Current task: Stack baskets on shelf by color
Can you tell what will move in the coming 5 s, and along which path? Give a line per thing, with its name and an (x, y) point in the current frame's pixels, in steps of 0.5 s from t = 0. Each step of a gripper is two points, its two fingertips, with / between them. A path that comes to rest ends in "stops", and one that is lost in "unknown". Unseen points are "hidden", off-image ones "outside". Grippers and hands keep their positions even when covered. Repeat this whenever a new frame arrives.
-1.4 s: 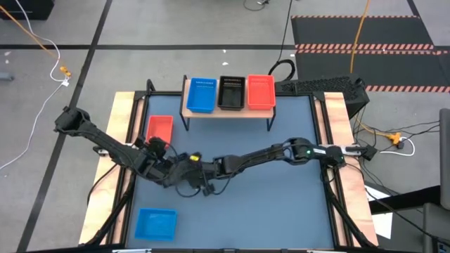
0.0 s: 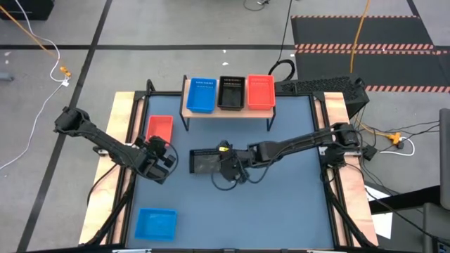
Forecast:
black plastic basket: (206, 161) (206, 159) (206, 157) (207, 158) (206, 153) (214, 110) (230, 77) (232, 82) (232, 87) stops
robot's right gripper: (220, 167)/(217, 161) (224, 158)/(220, 156) (223, 163)/(219, 161) (219, 164)/(219, 164) (213, 175)/(213, 175) (215, 120)/(215, 120) (228, 98)/(229, 98) (231, 101)/(231, 101) (231, 102)/(232, 100) (234, 100)/(236, 94) (227, 104)/(228, 97)

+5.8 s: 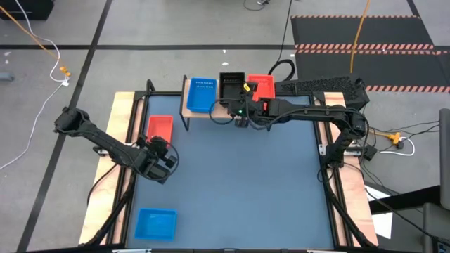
red plastic basket: (160, 131) (160, 131) (160, 131) (160, 131) (160, 131) (160, 131) (160, 131) (164, 130) (168, 130) stops
robot's left gripper: (166, 142)/(167, 143) (166, 142)/(167, 143) (166, 142)/(167, 143) (165, 138)/(166, 139) (154, 125)/(155, 126) (154, 122)/(155, 123) (153, 119)/(155, 120) (150, 113)/(152, 113) stops
robot's right gripper: (236, 101)/(237, 95) (226, 105)/(228, 99) (212, 139)/(212, 132) (190, 148)/(190, 141) (166, 150)/(167, 144) (162, 147)/(163, 141) (159, 148)/(160, 141) (162, 147)/(163, 137) (167, 149)/(167, 140) (172, 151)/(171, 146) (167, 149)/(167, 147)

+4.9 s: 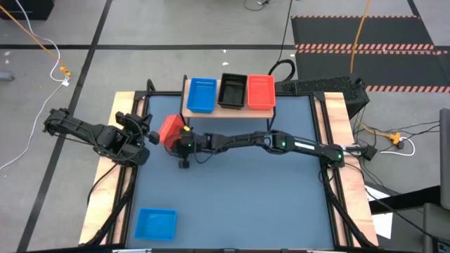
red plastic basket: (172, 131) (161, 126) (160, 126) (160, 126) (159, 125) (158, 123) (157, 122) stops
robot's left gripper: (152, 115)/(153, 116) (152, 115)/(153, 116) (153, 118)/(154, 119) (158, 123)/(159, 124) (162, 139)/(163, 139) (180, 148)/(180, 148) (182, 147)/(183, 147) (167, 133)/(167, 133) (163, 131)/(165, 132) (164, 137)/(164, 137) (169, 134)/(170, 135)
robot's right gripper: (170, 151)/(170, 149) (168, 149)/(169, 145) (167, 152)/(168, 146) (161, 143)/(162, 136) (171, 152)/(172, 145) (179, 164)/(179, 157) (174, 168)/(174, 160) (177, 168)/(177, 160) (176, 167)/(176, 160) (184, 172)/(184, 164) (214, 162)/(215, 154)

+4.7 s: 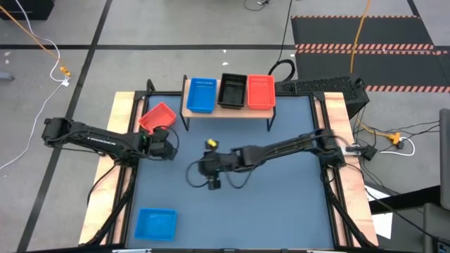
red plastic basket: (157, 119) (157, 119) (159, 118) (166, 126) (182, 150) (200, 177) (204, 178) (210, 172) (222, 158) (234, 144) (250, 110)
robot's left gripper: (167, 141)/(167, 141) (168, 130)/(170, 131) (159, 126)/(164, 129) (169, 138)/(170, 139) (174, 165)/(174, 166) (187, 184)/(187, 184) (190, 184)/(190, 185) (197, 171)/(196, 175) (191, 161)/(191, 171) (194, 162)/(194, 171) (193, 159)/(195, 166)
robot's right gripper: (196, 169)/(196, 161) (222, 160)/(223, 153) (225, 161)/(226, 154) (225, 162)/(226, 155) (227, 164)/(228, 156) (221, 173)/(220, 166) (217, 186)/(213, 176) (218, 186)/(217, 183) (233, 168)/(233, 168) (238, 164)/(238, 164) (256, 105)/(256, 105)

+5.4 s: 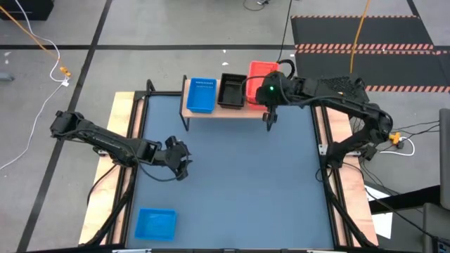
red plastic basket: (262, 82) (262, 88) (262, 92) stops
robot's left gripper: (190, 155)/(192, 161) (187, 153)/(190, 159) (187, 153)/(190, 159) (165, 142)/(170, 147) (164, 134)/(169, 139) (162, 131)/(168, 135) (155, 129)/(161, 132) (159, 130)/(164, 133) (161, 130)/(167, 133) (164, 129)/(169, 132) (169, 127)/(174, 131)
robot's right gripper: (261, 97)/(261, 97) (262, 106)/(262, 106) (261, 105)/(262, 99) (226, 148)/(224, 140) (190, 209)/(184, 203) (179, 222)/(172, 217) (180, 221)/(173, 217) (178, 221)/(172, 217) (180, 230)/(174, 227) (177, 229)/(172, 225) (177, 225)/(172, 221)

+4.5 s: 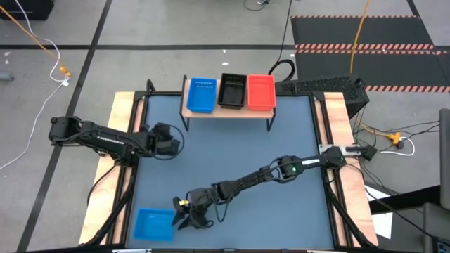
blue plastic basket: (155, 225) (155, 225) (155, 224) (162, 213) (174, 204) (174, 204) (174, 204) (177, 203) (187, 200) (206, 181) (227, 157)
robot's left gripper: (164, 129)/(169, 132) (169, 127)/(174, 131) (169, 127)/(174, 131) (167, 128)/(173, 131) (166, 128)/(171, 131) (166, 128)/(171, 132) (166, 128)/(172, 132) (166, 125)/(171, 128) (164, 127)/(169, 130) (162, 128)/(168, 131) (195, 148)/(196, 153)
robot's right gripper: (177, 229)/(172, 225) (177, 225)/(172, 221) (180, 221)/(179, 220) (179, 215)/(179, 215) (190, 202)/(190, 202) (184, 198)/(181, 195) (182, 194)/(178, 187) (170, 204)/(164, 198) (170, 190)/(169, 190) (201, 168)/(201, 167) (227, 124)/(227, 124)

